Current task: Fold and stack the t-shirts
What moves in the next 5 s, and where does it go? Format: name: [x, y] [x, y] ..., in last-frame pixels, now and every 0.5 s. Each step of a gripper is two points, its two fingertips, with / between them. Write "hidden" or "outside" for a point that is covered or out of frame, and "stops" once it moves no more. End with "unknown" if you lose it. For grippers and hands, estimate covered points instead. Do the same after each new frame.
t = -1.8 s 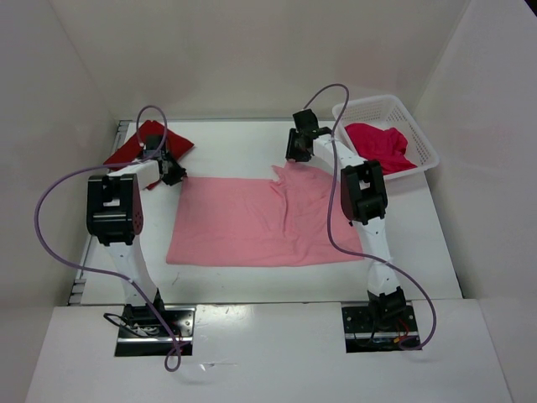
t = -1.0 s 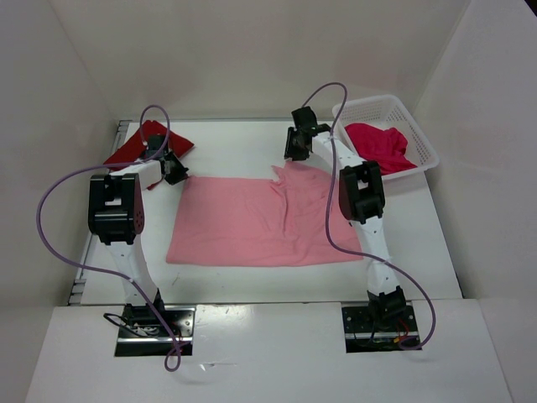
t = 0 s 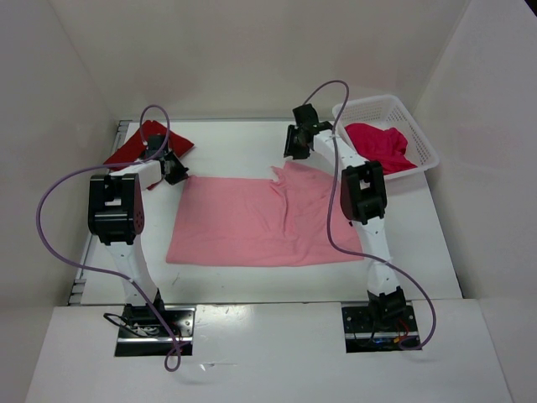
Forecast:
pink t-shirt: [267, 219] [267, 219] [267, 219] [267, 219] [266, 220] [265, 221] [266, 226] [268, 231] stops
left gripper: [189, 175]/[186, 179] [189, 176]/[187, 179] [190, 177]/[188, 179] [190, 177]/[188, 180] [186, 177]/[184, 180] [179, 178]/[177, 181] [173, 188]/[172, 191] [169, 203]/[168, 206] [167, 213]/[163, 218] [181, 221]/[176, 227] [200, 232]/[195, 237]
right gripper: [284, 157]/[294, 160] [278, 161]/[286, 163] [277, 162]/[283, 164] [279, 161]/[284, 163] [293, 167]/[297, 169] [316, 179]/[319, 182] [328, 198]/[331, 201] [336, 221]/[339, 224] [341, 232]/[345, 236] [329, 226]/[334, 230] [312, 219]/[318, 223]

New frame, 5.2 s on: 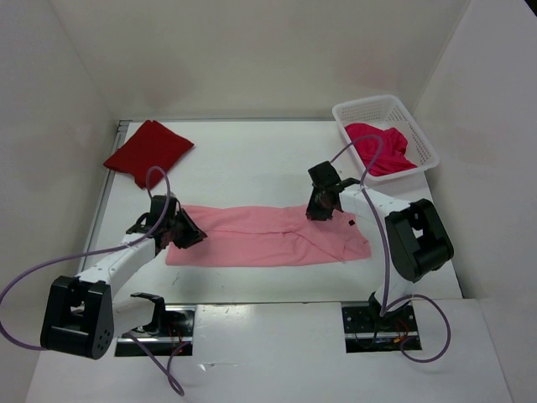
pink t-shirt: [268, 234] [268, 234] [268, 234] [268, 234] [268, 234] [267, 233] [256, 218] [241, 198] stops
left gripper: [207, 235]/[202, 240] [205, 236]/[200, 241] [203, 231]/[198, 236] [199, 214]/[194, 219] [203, 221]/[198, 226] [190, 219]/[185, 225] [190, 205]/[185, 210] [191, 197]/[185, 202] [191, 188]/[187, 191] [191, 190]/[188, 193] [196, 198]/[193, 201]
right gripper: [306, 217]/[312, 220] [301, 223]/[304, 227] [294, 242]/[297, 245] [293, 251]/[299, 254] [321, 244]/[325, 248] [331, 221]/[335, 225] [304, 189]/[306, 193] [270, 142]/[272, 145] [264, 147]/[278, 153] [234, 251]/[246, 254] [229, 242]/[234, 245]

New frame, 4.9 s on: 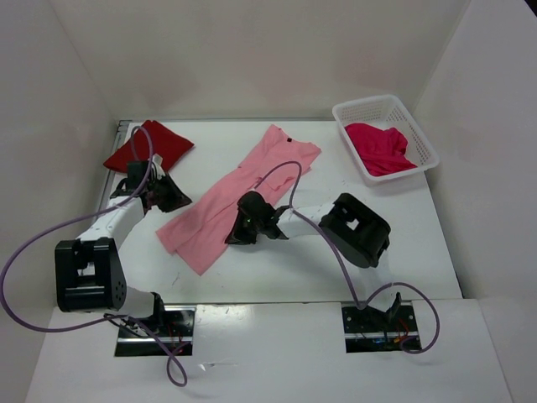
pink t-shirt: [241, 197] [256, 205] [272, 213] [276, 213] [273, 207] [269, 201] [267, 198] [267, 198] [265, 205] [263, 208] [263, 193]
left gripper: [192, 201]/[190, 203] [220, 183]/[213, 188] [247, 166]/[236, 172] [254, 171]/[241, 179] [246, 196]/[233, 204] [237, 220]/[224, 228] [230, 253]/[218, 262] [234, 263]/[226, 268] [234, 275]/[230, 277] [232, 273]/[230, 275] [236, 230]/[234, 232]
right gripper: [225, 242]/[230, 244] [254, 247]/[261, 251] [284, 252]/[292, 257] [297, 257]/[307, 263] [298, 261]/[307, 267] [298, 265]/[308, 271] [298, 269]/[307, 275] [298, 270]/[304, 274] [298, 275]/[301, 278] [300, 268]/[303, 270] [301, 226]/[304, 229]

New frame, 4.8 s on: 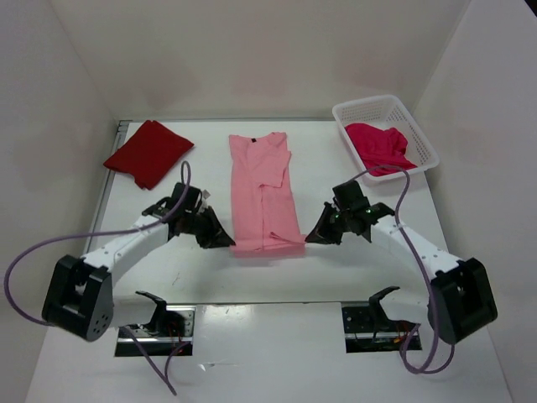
pink t-shirt: [263, 195] [263, 188] [263, 185] [263, 185] [263, 185] [263, 185] [263, 185] [263, 185] [263, 187] [264, 200] [264, 210]
left gripper: [236, 243]/[233, 246] [237, 202]/[234, 205] [238, 187]/[233, 191] [233, 175]/[224, 184] [237, 193]/[229, 201] [248, 219]/[237, 226] [243, 215]/[228, 225] [237, 230]/[226, 238] [237, 229]/[231, 235] [232, 238]/[227, 243] [227, 242]/[224, 245]
right gripper: [305, 240]/[307, 243] [293, 199]/[296, 202] [286, 186]/[291, 188] [284, 181]/[291, 183] [270, 184]/[275, 186] [258, 196]/[262, 198] [263, 189]/[268, 191] [286, 205]/[296, 210] [293, 226]/[300, 231] [289, 243]/[295, 247] [286, 254]/[291, 256]

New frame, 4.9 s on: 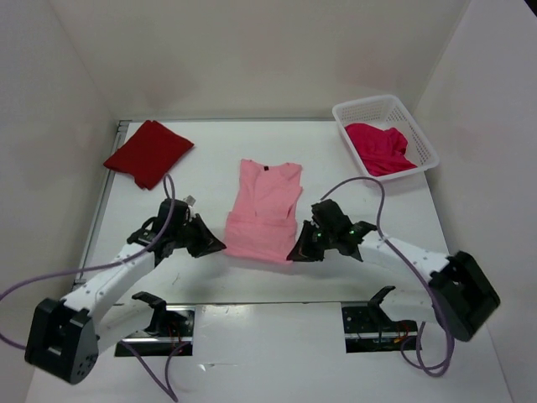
pink t-shirt: [264, 212] [265, 200] [266, 188] [266, 180] [266, 180] [265, 180] [265, 181] [265, 181] [266, 181] [272, 181] [250, 156]
left gripper: [227, 246]/[224, 249] [231, 212]/[228, 216] [235, 177]/[231, 182] [240, 158]/[235, 163] [246, 169]/[239, 175] [251, 179]/[243, 186] [261, 158]/[253, 165] [247, 158]/[237, 167] [240, 155]/[226, 167] [252, 168]/[246, 175] [238, 150]/[236, 153]
right gripper: [286, 259]/[290, 261] [287, 222]/[292, 224] [289, 185]/[293, 187] [288, 161]/[293, 164] [283, 164]/[287, 166] [278, 166]/[281, 168] [277, 174]/[282, 176] [281, 199]/[286, 202] [282, 190]/[290, 195] [291, 188]/[301, 194] [299, 190]/[309, 196]

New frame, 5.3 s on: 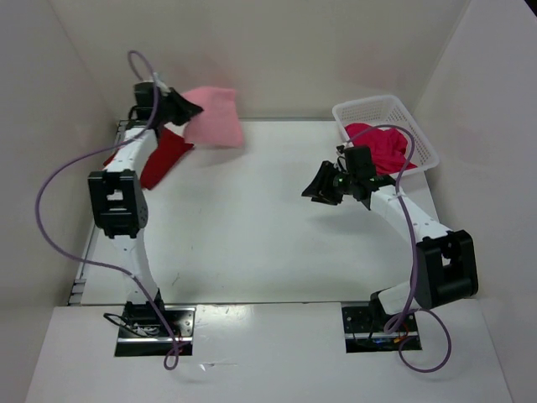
pink t-shirt: [212, 118] [152, 147] stops
crimson t-shirt: [380, 149] [380, 149] [380, 149] [380, 149] [385, 136] [335, 146] [265, 198] [259, 226] [258, 238] [254, 231] [251, 227]
left gripper: [203, 108]/[201, 112] [155, 163]/[138, 200] [197, 169]/[162, 201] [225, 193]/[198, 210] [239, 197]/[219, 207] [220, 183]/[204, 196] [213, 181]/[199, 201] [266, 199]/[254, 228] [292, 211]/[279, 240] [264, 187]/[255, 202] [240, 165]/[237, 170]
right gripper: [301, 195]/[311, 201] [300, 196]/[310, 202] [345, 140]/[354, 149] [366, 144]/[373, 152] [377, 111]/[383, 119] [349, 87]/[354, 93] [315, 131]/[319, 137] [322, 181]/[327, 186] [329, 206]/[336, 213] [306, 230]/[316, 236] [283, 249]/[297, 254]

